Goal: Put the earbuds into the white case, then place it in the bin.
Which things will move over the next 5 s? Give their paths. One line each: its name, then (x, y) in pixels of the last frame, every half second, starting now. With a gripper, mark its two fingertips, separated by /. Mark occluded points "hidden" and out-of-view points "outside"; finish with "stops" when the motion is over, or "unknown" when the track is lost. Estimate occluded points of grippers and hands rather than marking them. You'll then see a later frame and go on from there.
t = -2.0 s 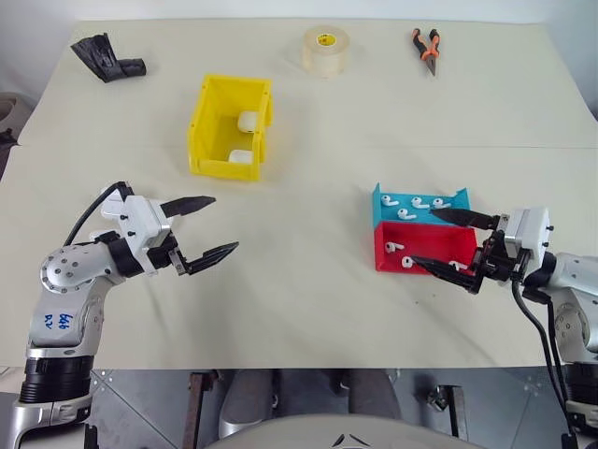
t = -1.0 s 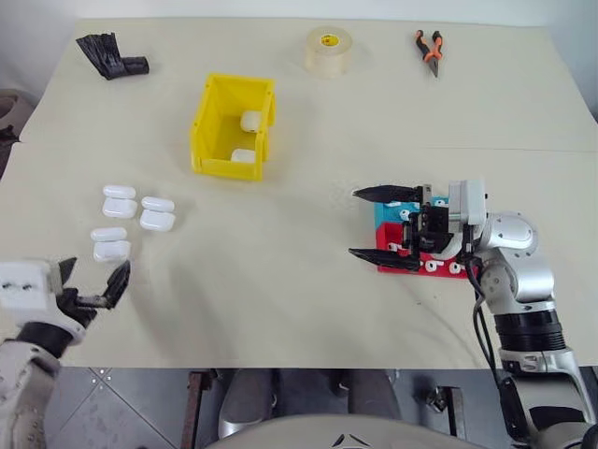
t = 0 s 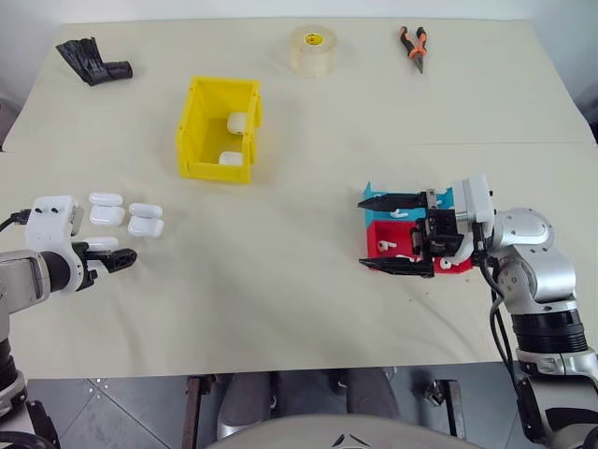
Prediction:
white earbud charging case: (101, 253) (100, 255) (107, 253) (220, 219) (314, 211) (341, 244) (371, 276) (371, 274) (372, 271) stops
white earbud: (448, 263) hidden hidden (455, 267) (457, 267) (459, 268) (460, 268) (462, 266) (464, 265) (465, 265) (462, 260)
white earbud: hidden hidden (432, 200) (440, 204) (441, 204) (444, 205) stops
left gripper: (101, 248)/(136, 254) (97, 253)/(130, 259) (99, 257)/(134, 259) (211, 210)/(245, 235) (306, 193)/(333, 235) (344, 221)/(354, 271) (374, 251)/(380, 305) (375, 249)/(381, 303) (375, 247)/(382, 300) stops
right gripper: (357, 205)/(359, 261) (356, 207)/(357, 262) (357, 208)/(356, 263) (407, 192)/(396, 243) (482, 233)/(461, 282) (499, 247)/(480, 296) (466, 244)/(457, 291) (462, 248)/(456, 284) (458, 252)/(455, 277) (457, 256)/(456, 275) (454, 252)/(454, 266)

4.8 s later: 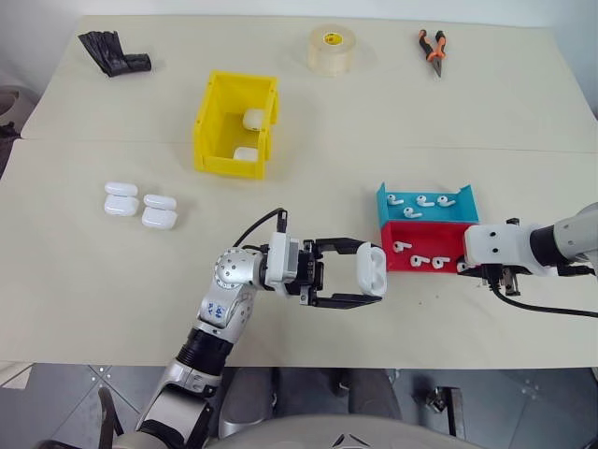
white earbud charging case: (372, 270) (364, 267) (357, 260) (352, 253) (351, 248) (354, 246) (350, 244) (343, 240) (345, 239) stops
white earbud: (465, 267) (457, 250) (405, 228) (367, 224) (358, 230) (360, 233) (355, 234) (348, 230) (350, 229) stops
left gripper: (376, 246)/(382, 298) (368, 242)/(375, 296) (360, 238)/(366, 288) (354, 233)/(361, 282) (353, 228)/(362, 277) (356, 226)/(365, 275) (353, 225)/(361, 273) (347, 221)/(354, 267) (349, 220)/(357, 265) (350, 219)/(360, 264) (350, 217)/(360, 261)
right gripper: (458, 259)/(457, 273) (449, 241)/(448, 256) (401, 218)/(394, 233) (365, 213)/(356, 230) (357, 219)/(349, 236) (369, 210)/(354, 248) (439, 209)/(413, 255) (515, 195)/(483, 236) (479, 185)/(463, 225) (443, 174)/(443, 214) (433, 180)/(434, 204)

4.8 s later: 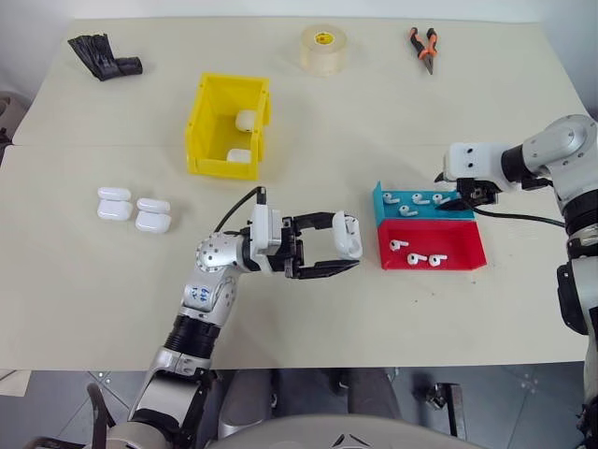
white earbud charging case: (347, 237) (347, 234) (348, 232) (348, 230) (349, 230) (350, 232) (352, 233) (347, 228) (350, 234) (353, 240) (322, 215)
white earbud: (441, 199) (439, 192) (436, 185) (420, 193) (369, 224) (362, 231) (361, 238) (353, 238) hidden hidden hidden
left gripper: (349, 218)/(360, 262) (350, 215)/(360, 260) (351, 213)/(360, 258) (351, 212)/(360, 257) (351, 212)/(361, 257) (353, 214)/(362, 259) (355, 216)/(363, 261) (349, 212)/(358, 255) (353, 217)/(358, 259) (357, 222)/(358, 263) (321, 199)/(331, 235)
right gripper: (434, 181)/(435, 208) (432, 178)/(433, 200) (431, 175)/(430, 192) (416, 185)/(413, 200) (367, 215)/(363, 231) (360, 222)/(356, 238) (359, 229)/(355, 245) (360, 227)/(355, 253) (353, 232)/(350, 248) (346, 236)/(345, 243) (387, 219)/(379, 237)

